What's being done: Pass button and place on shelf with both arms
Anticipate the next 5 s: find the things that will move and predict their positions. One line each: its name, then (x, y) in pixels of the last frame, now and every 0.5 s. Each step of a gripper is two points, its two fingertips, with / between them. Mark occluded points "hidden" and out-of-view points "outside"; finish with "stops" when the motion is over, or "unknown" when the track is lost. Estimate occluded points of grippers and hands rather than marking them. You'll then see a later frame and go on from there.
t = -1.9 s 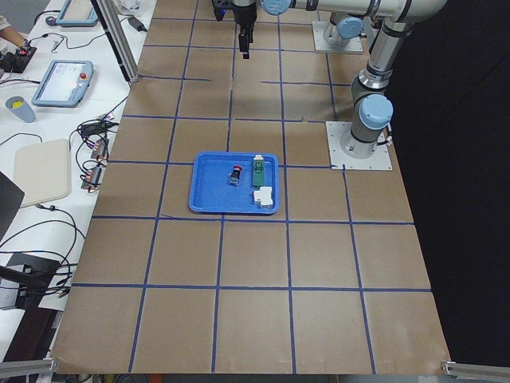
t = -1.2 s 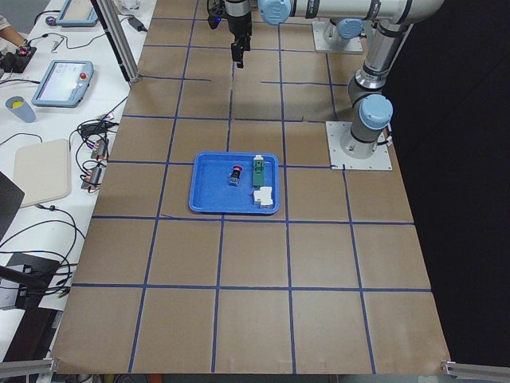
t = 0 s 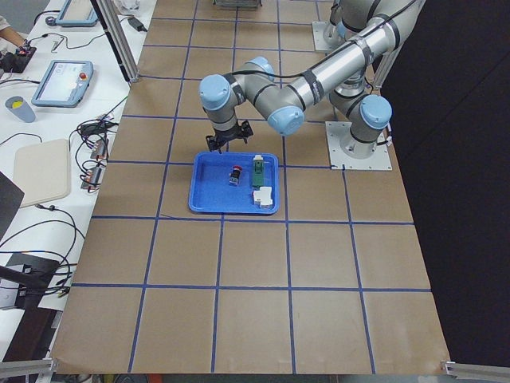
robot's left gripper: (223, 150)/(245, 141) (216, 166)/(239, 165) (217, 170)/(239, 175) (225, 178)/(246, 182) (232, 181)/(244, 183) (232, 175)/(241, 177) (223, 132)/(232, 133) (221, 81)/(230, 81) (226, 47)/(235, 46) (234, 30)/(243, 29) (241, 19)/(250, 18)

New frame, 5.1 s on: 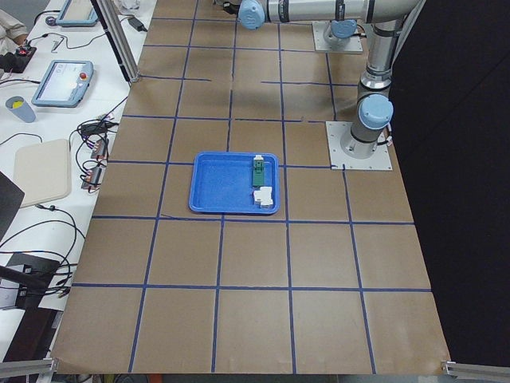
robot's left gripper: (241, 18)/(250, 18) (240, 16)/(248, 16) (240, 15)/(249, 14) (240, 14)/(249, 13) (241, 13)/(249, 13) (241, 11)/(249, 11) (241, 11)/(250, 10) (241, 11)/(250, 10) (241, 10)/(250, 10) (237, 10)/(253, 9) (235, 9)/(256, 7)
robot's right gripper: outside (249, 1)/outside (249, 2)/(230, 1) (248, 5)/(228, 3) (249, 5)/(229, 3) (250, 5)/(230, 4) (251, 3)/(231, 1) (249, 4)/(233, 3) stops

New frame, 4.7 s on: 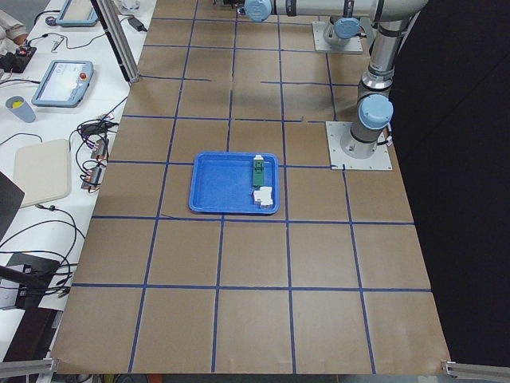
robot's left gripper: (234, 8)/(255, 7) (236, 13)/(257, 9) (238, 38)/(256, 28) (240, 51)/(250, 38) (239, 54)/(248, 41) stops
robot's right gripper: (245, 5)/(236, 4) (243, 4)/(234, 3) outside outside outside outside outside outside outside outside outside

